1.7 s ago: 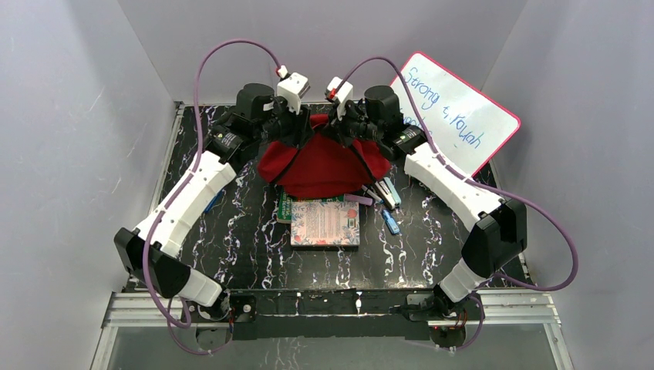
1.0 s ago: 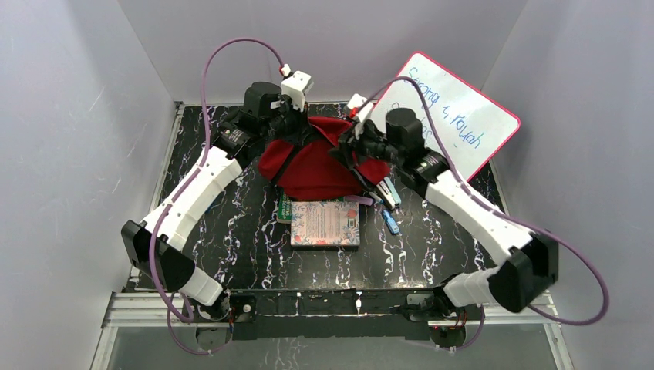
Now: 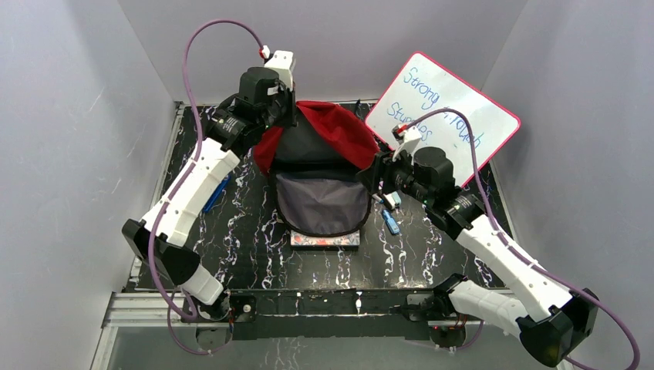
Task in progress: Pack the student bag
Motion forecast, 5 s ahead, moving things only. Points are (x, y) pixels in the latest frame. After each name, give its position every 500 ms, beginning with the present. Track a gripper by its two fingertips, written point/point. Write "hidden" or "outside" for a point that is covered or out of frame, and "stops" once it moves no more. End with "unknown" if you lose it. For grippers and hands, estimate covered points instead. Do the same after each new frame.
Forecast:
red backpack with grey lining: (319, 167) (309, 159) (308, 154) (308, 153) (305, 160) (305, 164) (306, 166) (306, 166) (302, 149) (270, 130) (270, 129)
robot's left gripper: (295, 109)/(295, 109) (280, 99)/(280, 99) (285, 91)/(285, 91) (285, 95)/(285, 95) (279, 100)/(299, 107) (290, 102)/(306, 112) (301, 112)/(308, 117) (298, 112)/(298, 112) (282, 87)/(282, 87) (231, 78)/(231, 78) (244, 82)/(244, 82)
robot's right gripper: (356, 175)/(372, 169) (348, 171)/(371, 164) (308, 142)/(330, 118) (314, 114)/(325, 104) (317, 112)/(317, 112) (315, 113)/(315, 113) (318, 114)/(318, 114) (318, 117)/(324, 108) (342, 132)/(354, 125) (349, 178)/(367, 176) (346, 189)/(367, 188)

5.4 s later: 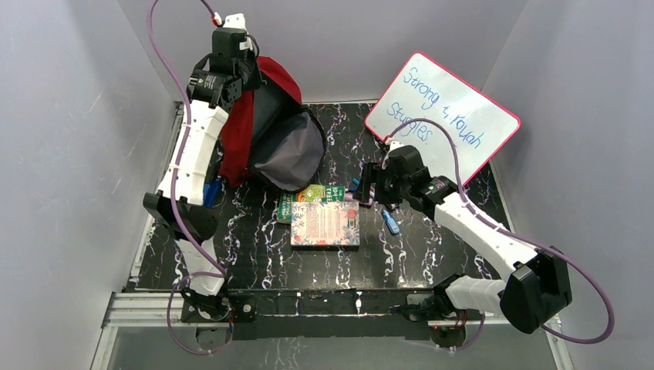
red backpack with grey lining: (270, 128) (273, 135) (273, 136) (286, 124) (283, 120) (276, 119) (268, 119) (287, 126) (303, 134) (296, 150) (292, 156)
robot's left gripper: (255, 76)/(255, 76) (253, 93)/(253, 93) (253, 94)/(253, 94) (271, 50)/(271, 50) (300, 29)/(300, 29) (233, 76)/(233, 76) (214, 103)/(214, 103) (259, 135)/(259, 135) (287, 135)/(287, 135) (259, 161)/(259, 161) (248, 175)/(248, 175)
robot's right gripper: (354, 195)/(375, 196) (364, 201)/(388, 204) (356, 215)/(378, 217) (345, 202)/(364, 206) (349, 203)/(368, 206) (352, 205)/(372, 208) (352, 206)/(372, 210) (352, 208)/(372, 212) (355, 209)/(375, 213) (338, 184)/(360, 184) (325, 140)/(348, 135)

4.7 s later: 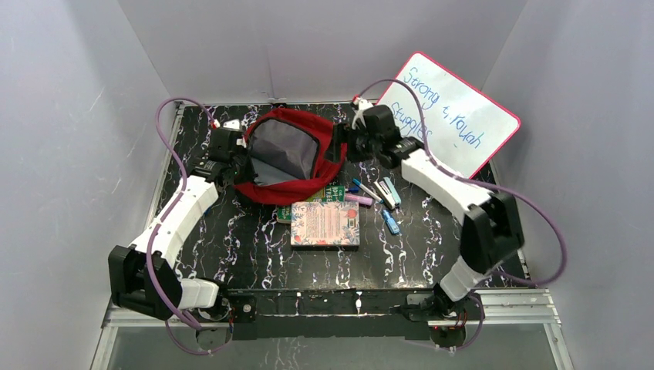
pink floral book: (325, 225) (325, 225) (325, 225) (325, 225) (325, 225) (325, 225) (325, 225) (325, 225) (325, 225) (329, 221) (335, 211)
robot's left gripper: (252, 174)/(252, 174) (246, 176)/(246, 176) (242, 175)/(242, 175) (233, 157)/(233, 157) (233, 168)/(233, 168) (231, 175)/(231, 175) (235, 180)/(235, 180) (236, 180)/(236, 180) (236, 180)/(238, 179) (229, 178)/(244, 171) (246, 176)/(263, 168)
robot's right gripper: (324, 156)/(346, 153) (334, 134)/(355, 128) (344, 139)/(349, 138) (358, 139)/(361, 139) (356, 140)/(372, 139) (345, 177)/(366, 172) (352, 221)/(373, 221) (347, 226)/(366, 228) (341, 225)/(357, 226) (347, 227)/(351, 227) (358, 216)/(362, 214)

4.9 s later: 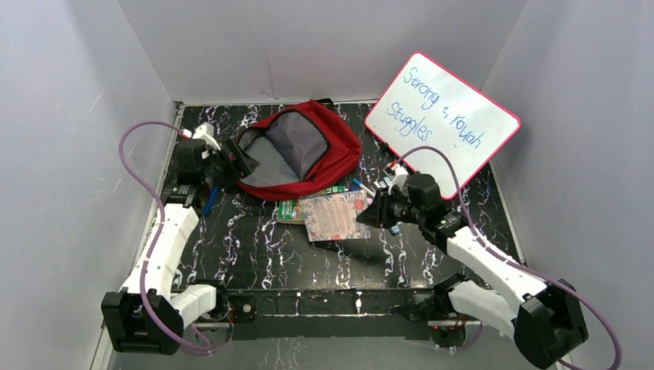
pink floral book: (336, 216) (328, 185) (313, 170) (310, 168) (309, 166) (308, 163) (302, 159) (249, 162) (227, 170) (221, 177) (223, 182)
robot's left gripper: (240, 172)/(257, 163) (263, 167)/(275, 170) (275, 167)/(281, 178) (280, 166)/(282, 177) (281, 169)/(282, 175) (283, 168)/(284, 171) (280, 164)/(282, 164) (238, 166)/(242, 164) (219, 173)/(223, 170) (213, 181)/(218, 178) (216, 185)/(220, 182)
robot's right gripper: (357, 218)/(362, 216) (355, 190)/(359, 187) (347, 174)/(349, 171) (344, 174)/(345, 172) (342, 167)/(344, 165) (341, 165)/(345, 163) (344, 162)/(356, 158) (347, 156)/(375, 153) (338, 154)/(365, 148) (283, 159)/(304, 143) (293, 165)/(307, 145)

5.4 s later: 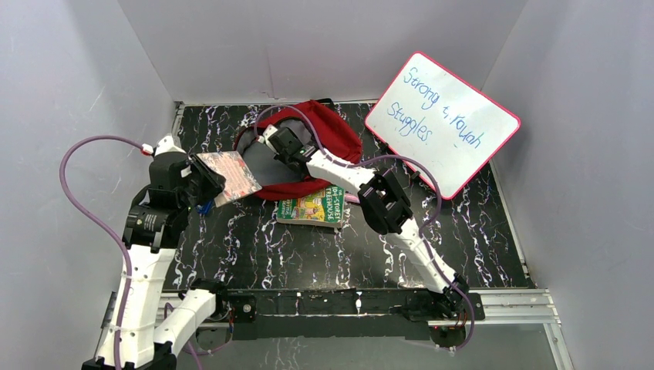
pink floral book: (225, 179) (245, 152) (252, 156) (261, 153) (264, 148) (271, 150) (280, 151) (292, 151) hidden hidden hidden
robot's left gripper: (217, 180)/(221, 177) (234, 156)/(238, 153) (245, 163)/(248, 160) (258, 154)/(260, 151) (281, 145)/(282, 143) (291, 147)/(294, 140) (272, 150)/(285, 136) (241, 158)/(260, 146) (250, 194)/(272, 188) (257, 212)/(277, 207) (265, 219)/(283, 214)
robot's right gripper: (301, 159)/(302, 157) (300, 149)/(300, 149) (302, 139)/(302, 139) (297, 140)/(297, 140) (297, 141)/(297, 141) (299, 140)/(299, 140) (302, 138)/(303, 138) (296, 149)/(309, 143) (337, 186)/(361, 183) (335, 204)/(355, 207) (338, 208)/(352, 212)

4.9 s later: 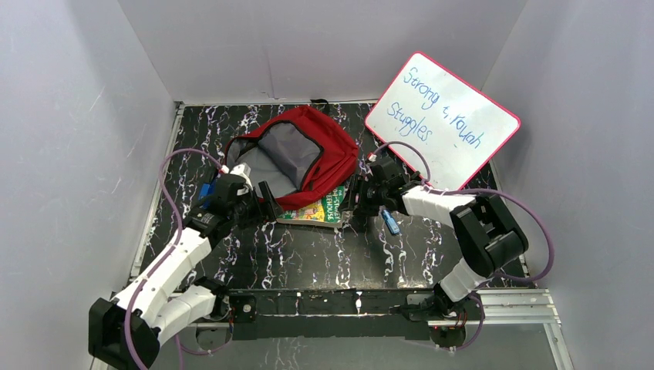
green paperback book: (311, 205) (311, 205) (311, 205) (311, 205) (311, 205) (316, 206) (335, 211) (340, 217) (336, 223) stops
robot's left gripper: (263, 217)/(282, 211) (265, 221)/(283, 215) (268, 221)/(285, 215) (275, 218)/(289, 214) (280, 218)/(292, 215) (277, 219)/(295, 215) (281, 195)/(299, 197) (304, 184)/(314, 204) (326, 190)/(327, 212) (339, 204)/(337, 221) (342, 215)/(341, 219)
robot's right gripper: (339, 209)/(354, 213) (338, 207)/(350, 211) (336, 205)/(347, 209) (334, 202)/(345, 206) (335, 203)/(342, 206) (339, 201)/(345, 202) (358, 202)/(364, 201) (358, 204)/(363, 201) (353, 209)/(356, 204) stops

